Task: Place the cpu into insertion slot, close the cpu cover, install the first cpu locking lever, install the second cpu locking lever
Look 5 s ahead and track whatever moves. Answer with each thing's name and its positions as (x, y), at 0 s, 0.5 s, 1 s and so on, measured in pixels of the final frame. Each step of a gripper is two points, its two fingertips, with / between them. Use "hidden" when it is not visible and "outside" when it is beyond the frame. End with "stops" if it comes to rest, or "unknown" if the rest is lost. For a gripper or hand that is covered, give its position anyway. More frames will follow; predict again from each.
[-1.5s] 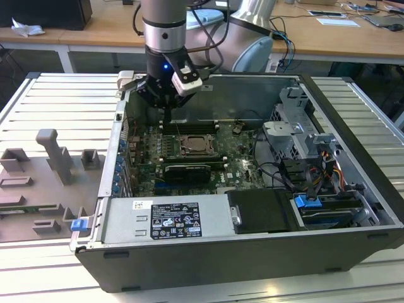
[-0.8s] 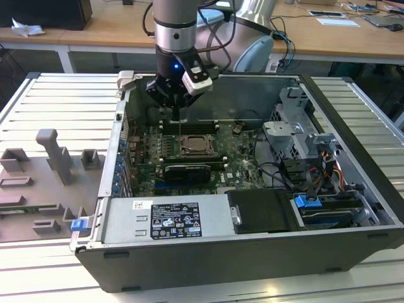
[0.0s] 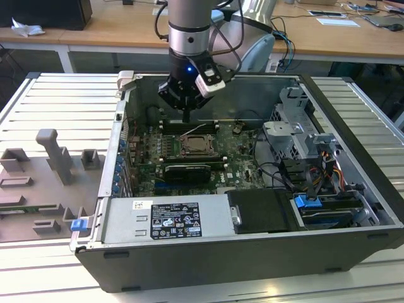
gripper: (186, 122)/(186, 122) (187, 122)/(186, 122) (190, 124)/(190, 124) (193, 125)/(193, 125) (195, 127)/(195, 127) (198, 128)/(197, 128) (200, 129)/(199, 129) (202, 131)/(201, 131) stops

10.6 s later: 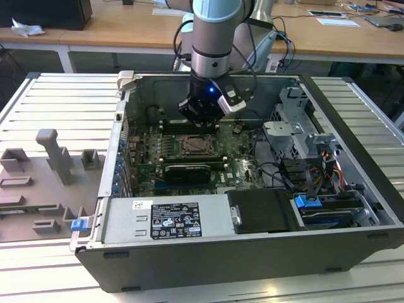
gripper: (203, 134)/(203, 134) (203, 130)/(203, 130) (204, 129)/(203, 129) (204, 133)/(204, 133) (205, 138)/(205, 138) (206, 136)/(205, 136) (206, 141)/(206, 141) (207, 145)/(207, 145) (205, 146)/(205, 146) (202, 147)/(201, 147) (193, 149)/(192, 150)

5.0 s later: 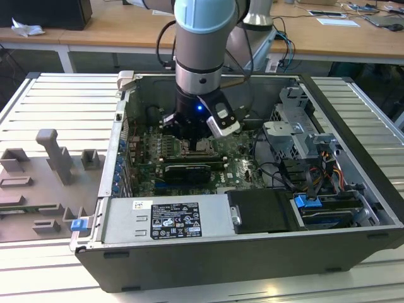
gripper: (193, 149)/(192, 150) (189, 153)/(188, 153) (187, 153)/(187, 153) (184, 154)/(184, 154) (182, 154)/(182, 154) stops

